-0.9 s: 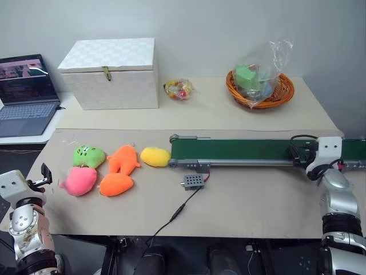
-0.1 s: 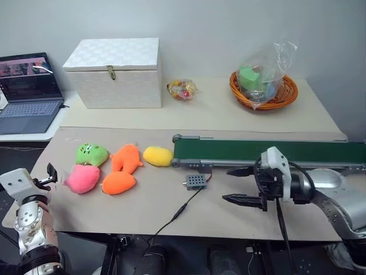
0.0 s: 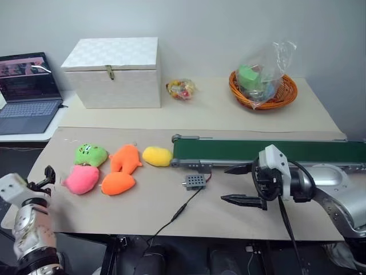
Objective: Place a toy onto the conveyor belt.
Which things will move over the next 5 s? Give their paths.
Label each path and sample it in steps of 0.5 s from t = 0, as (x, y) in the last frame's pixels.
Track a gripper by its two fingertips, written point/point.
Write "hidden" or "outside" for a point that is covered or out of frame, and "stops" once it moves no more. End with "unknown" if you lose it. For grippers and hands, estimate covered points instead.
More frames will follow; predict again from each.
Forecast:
pink plush toy: (82, 179) (89, 175) (88, 176) (89, 175) (90, 174) (91, 171) (90, 174) (76, 111) (148, 123) (203, 137) (196, 140)
left gripper: (49, 166)/(30, 183) (55, 197)/(54, 202) (80, 174)/(77, 184) (85, 174)/(82, 183) (90, 173)/(86, 183) (92, 174)/(90, 183) (88, 180)/(89, 185) (73, 123)/(74, 129) (140, 129)/(138, 136) (192, 137)/(189, 144) (187, 141)/(184, 147)
right gripper: (220, 197)/(224, 171) (221, 192)/(225, 166) (222, 187)/(228, 163) (221, 182)/(228, 158) (221, 177)/(228, 152) (220, 173)/(229, 149) (218, 175)/(226, 152) (221, 183)/(229, 161) (223, 180)/(232, 159) (225, 176)/(236, 156) (224, 173)/(236, 153)

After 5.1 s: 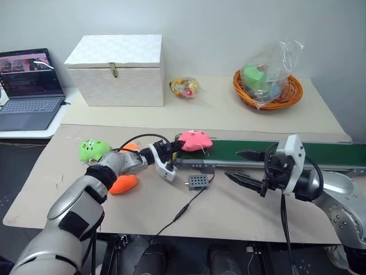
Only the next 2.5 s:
pink plush toy: (195, 140) (220, 146) (246, 147) (277, 148) (310, 149) (343, 150)
left gripper: (185, 141)/(182, 147) (182, 133)/(177, 143) (161, 135)/(168, 147) (158, 141)/(165, 154) (168, 141)/(174, 154) (176, 142)/(182, 156)

